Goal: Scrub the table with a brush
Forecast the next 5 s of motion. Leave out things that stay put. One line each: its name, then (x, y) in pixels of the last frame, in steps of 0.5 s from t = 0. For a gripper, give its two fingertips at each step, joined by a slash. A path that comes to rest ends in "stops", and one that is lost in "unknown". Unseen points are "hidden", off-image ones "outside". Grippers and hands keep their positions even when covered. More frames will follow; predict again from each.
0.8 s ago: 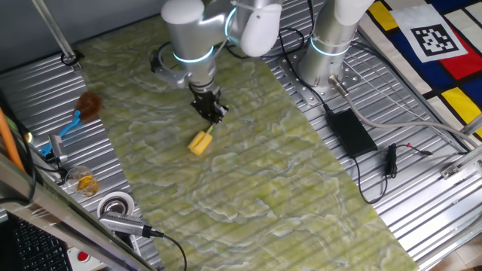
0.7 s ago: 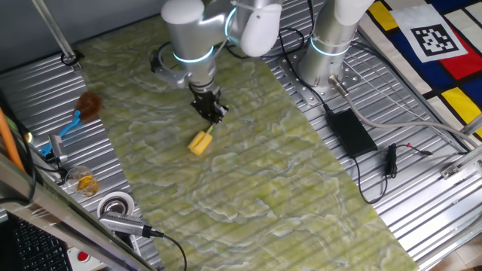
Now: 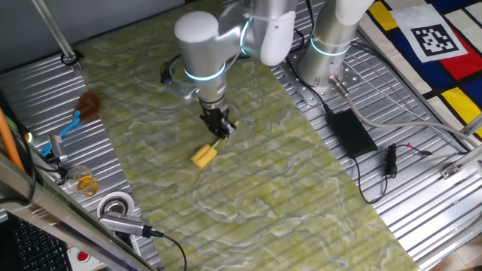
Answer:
yellow sponge brush with green handle: (210, 150) (201, 161) (195, 157) (192, 148) (195, 146) (201, 150) (208, 157) (215, 164) (215, 164) (211, 161) (202, 150)
gripper: (222, 141)/(221, 141) (213, 152)/(213, 151) (206, 146)/(205, 145) (200, 136)/(199, 135) (206, 131)/(205, 130) (212, 139)/(212, 139) (221, 150)/(221, 149) (228, 156)/(227, 156) (229, 156)/(228, 155) (223, 151)/(223, 151) (212, 138)/(211, 138)

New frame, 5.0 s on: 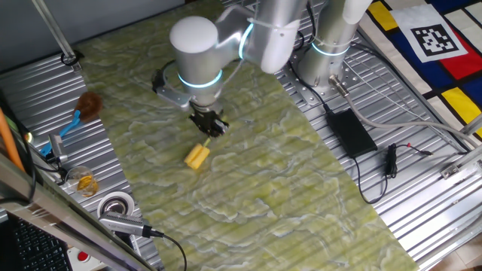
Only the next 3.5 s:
yellow sponge brush with green handle: (202, 150) (203, 152) (204, 154) (207, 157) (212, 162) (208, 156) (205, 152) (205, 149)
gripper: (211, 138)/(210, 137) (206, 131)/(206, 130) (213, 140)/(212, 139) (223, 152)/(222, 152) (224, 152)/(223, 152) (217, 144)/(217, 143) (214, 139)/(213, 138) (214, 136)/(213, 136)

